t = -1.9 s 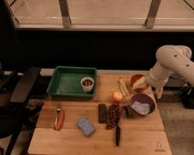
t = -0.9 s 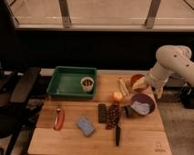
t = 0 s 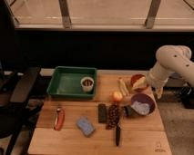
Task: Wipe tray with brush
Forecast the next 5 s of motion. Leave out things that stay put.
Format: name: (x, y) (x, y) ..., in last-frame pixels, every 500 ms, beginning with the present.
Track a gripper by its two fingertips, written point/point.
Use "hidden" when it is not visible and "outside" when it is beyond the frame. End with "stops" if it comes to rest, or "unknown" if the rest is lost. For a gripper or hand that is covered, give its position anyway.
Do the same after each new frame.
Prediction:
black dish brush: (122, 124) (122, 124) (122, 124) (122, 124) (122, 124) (122, 124) (122, 124) (122, 124) (123, 125) (123, 122) (124, 119)
robot's right gripper: (135, 90)/(157, 97) (133, 92)/(155, 100) (125, 103)/(147, 110) (114, 115)/(135, 118) (115, 116)/(136, 119) (111, 122)/(131, 123) (110, 127)/(131, 130) (110, 132)/(130, 135) (116, 134)/(125, 135) (120, 133)/(121, 133) (121, 128)/(123, 128)

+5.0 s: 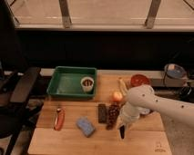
black dish brush: (124, 119) (125, 111) (126, 103) (125, 100) (120, 85) (103, 76) (93, 72) (90, 72) (89, 71) (75, 68) (70, 78)
red-yellow apple: (117, 97) (117, 96) (116, 95) (115, 94) (113, 91) (117, 94) (116, 94) (118, 93) stops
robot's right gripper: (121, 128)/(123, 128) (123, 115)/(125, 115) (124, 107)/(125, 108) (124, 104)/(125, 104) (118, 88)/(119, 88) (105, 78)/(107, 78) (89, 75)/(91, 75) (90, 75)/(91, 75) (88, 74)/(89, 74) (75, 72)/(76, 72) (69, 81)/(70, 81)

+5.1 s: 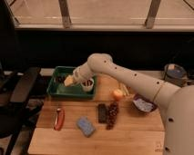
black dish brush: (69, 81) (72, 86) (75, 86) (75, 82) (71, 81) (75, 84) (79, 87) (77, 81) (69, 83) (75, 88) (78, 85)
robot's right gripper: (68, 84)/(69, 84) (68, 91)/(69, 91) (74, 88)/(75, 88) (75, 83)/(76, 83) (69, 83)/(70, 83) (69, 89)/(70, 89) (78, 89)/(79, 89) (77, 84)/(78, 84) (68, 86)/(69, 86) (74, 92)/(75, 92) (79, 88)/(80, 88)

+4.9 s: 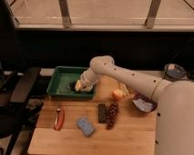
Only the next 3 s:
black dish brush: (79, 86) (73, 82) (63, 86) (73, 87) (79, 84) (69, 82) (69, 88)
robot's right gripper: (79, 89)/(80, 89) (74, 86)/(75, 85) (63, 89)/(64, 89) (71, 92)/(72, 92) (80, 87)/(81, 87) (69, 85)/(70, 85) (69, 91)/(70, 91)

